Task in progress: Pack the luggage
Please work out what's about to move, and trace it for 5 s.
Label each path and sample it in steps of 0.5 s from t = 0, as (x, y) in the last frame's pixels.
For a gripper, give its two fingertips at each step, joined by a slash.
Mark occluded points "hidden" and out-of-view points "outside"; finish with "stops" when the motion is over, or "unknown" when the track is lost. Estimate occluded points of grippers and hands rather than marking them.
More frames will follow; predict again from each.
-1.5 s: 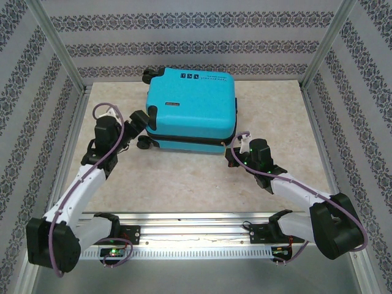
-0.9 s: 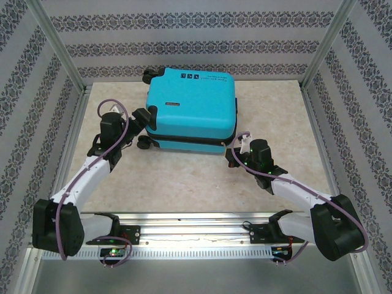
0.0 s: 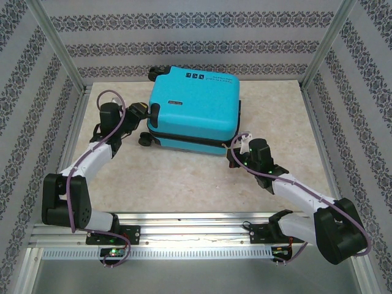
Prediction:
turquoise hard-shell suitcase: (193, 111) (189, 112) (184, 113) (180, 114) (177, 113) (178, 114) (182, 114) stops
robot's left gripper: (140, 113)/(143, 107) (136, 110)/(139, 105) (129, 109)/(132, 103) (126, 121)/(129, 115) (124, 121)/(127, 114) (124, 121)/(127, 115) (128, 119)/(131, 113) (128, 115)/(130, 110) (125, 104)/(127, 99) (106, 99)/(116, 93) (172, 99)/(189, 106)
robot's right gripper: (228, 150)/(228, 150) (241, 149)/(241, 149) (227, 150)/(228, 150) (212, 154)/(219, 153) (210, 153)/(213, 152) (209, 152)/(209, 152) (218, 152)/(218, 152) (218, 151)/(218, 151) (205, 160)/(205, 160) stops

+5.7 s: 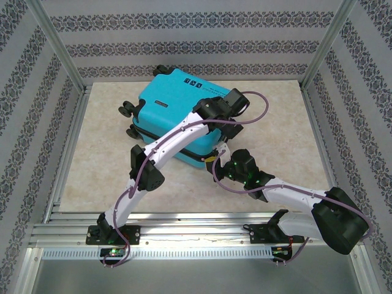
robot's left gripper: (216, 110)/(232, 127) (215, 113)/(227, 128) (215, 114)/(224, 124) (214, 114)/(223, 122) (215, 114)/(224, 121) (206, 113)/(219, 122) (127, 118)/(148, 116) (128, 151)/(140, 138) (129, 134)/(134, 119) (134, 126)/(136, 118) (136, 109)/(134, 103)
robot's right gripper: (205, 161)/(205, 161) (206, 162)/(206, 162) (212, 161)/(212, 161) (219, 161)/(219, 161) (223, 160)/(223, 160) (225, 160)/(225, 160) (227, 157)/(227, 157) (226, 157)/(226, 157) (226, 158)/(226, 157) (225, 157)/(225, 157) (220, 156)/(220, 156)

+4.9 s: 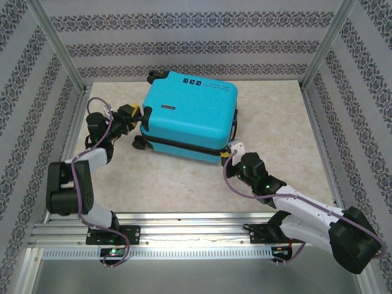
turquoise hard-shell suitcase: (188, 116) (186, 111) (183, 108) (178, 111) (179, 108) (175, 112) (174, 114) stops
robot's left gripper: (137, 113)/(136, 107) (134, 97)/(130, 91) (134, 100)/(130, 94) (125, 99)/(122, 93) (128, 99)/(125, 93) (121, 100)/(117, 93) (111, 97)/(106, 86) (159, 83)/(178, 82) (196, 117)/(213, 133) (194, 120)/(212, 137) (196, 126)/(210, 137)
robot's right gripper: (222, 155)/(222, 155) (220, 146)/(220, 146) (228, 137)/(228, 137) (215, 146)/(216, 146) (224, 137)/(224, 137) (210, 148)/(210, 148) (209, 153)/(210, 153) (210, 154)/(210, 154) stops

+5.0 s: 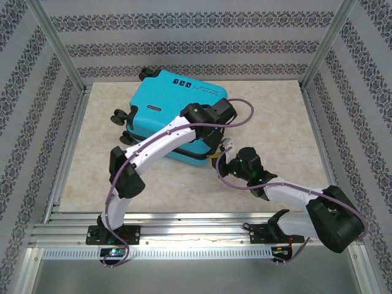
turquoise hard-shell suitcase: (175, 116) (176, 116) (176, 115) (173, 113) (170, 112) (167, 115) (165, 118) stops
robot's left gripper: (197, 126)/(210, 137) (196, 124)/(209, 132) (196, 122)/(208, 130) (188, 121)/(199, 128) (187, 121)/(199, 128) (180, 125)/(191, 132) (165, 131)/(180, 140) (165, 120)/(182, 129) (179, 105)/(198, 114) (196, 93)/(215, 103) (198, 93)/(217, 103)
robot's right gripper: (211, 157)/(211, 157) (218, 153)/(218, 153) (218, 149)/(218, 149) (215, 141)/(215, 141) (219, 126)/(219, 126) (215, 127)/(215, 127) (210, 138)/(210, 138) (209, 137)/(209, 137) (209, 137)/(210, 137) (210, 138)/(210, 138) (210, 140)/(210, 140)

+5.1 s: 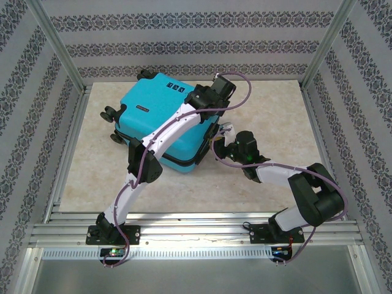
turquoise hard-shell suitcase: (167, 120) (167, 121) (166, 121) (164, 127) (163, 131) (161, 134) (161, 134) (161, 131) (161, 126) (161, 122) (162, 120)
robot's left gripper: (198, 92)/(217, 102) (200, 99)/(216, 107) (196, 107)/(212, 114) (192, 116)/(206, 122) (176, 135)/(191, 141) (171, 135)/(186, 140) (166, 134)/(180, 138) (140, 139)/(164, 141) (120, 143)/(142, 137) (116, 117)/(135, 110) (120, 103)/(141, 103)
robot's right gripper: (209, 141)/(210, 141) (210, 144)/(210, 144) (216, 135)/(216, 135) (221, 128)/(221, 128) (213, 152)/(213, 152) (220, 143)/(220, 143) (220, 136)/(220, 136) (219, 136)/(219, 136) (219, 137)/(219, 137) (212, 143)/(212, 143) (209, 145)/(209, 145)

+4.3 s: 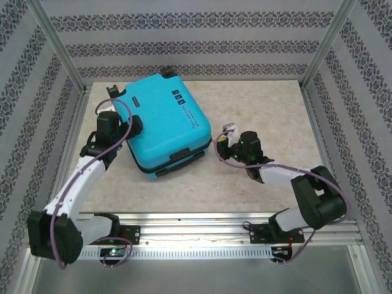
turquoise hard-shell suitcase: (161, 123) (162, 121) (163, 119) (163, 118) (162, 119) (151, 124) stops
robot's left gripper: (116, 129)/(136, 121) (114, 103)/(132, 100) (152, 98)/(175, 105) (189, 106)/(208, 117) (186, 109)/(202, 118) (173, 120)/(189, 130) (174, 121)/(190, 129) (175, 121)/(190, 127) (175, 121)/(189, 127) (168, 123)/(189, 133) (111, 122)/(136, 120)
robot's right gripper: (215, 141)/(215, 141) (209, 145)/(209, 145) (209, 145)/(209, 145) (210, 145)/(210, 145) (208, 148)/(208, 148) (193, 160)/(193, 160) (196, 156)/(196, 156) (199, 151)/(199, 151) (197, 144)/(197, 144) (198, 138)/(203, 135) (195, 121)/(211, 116)

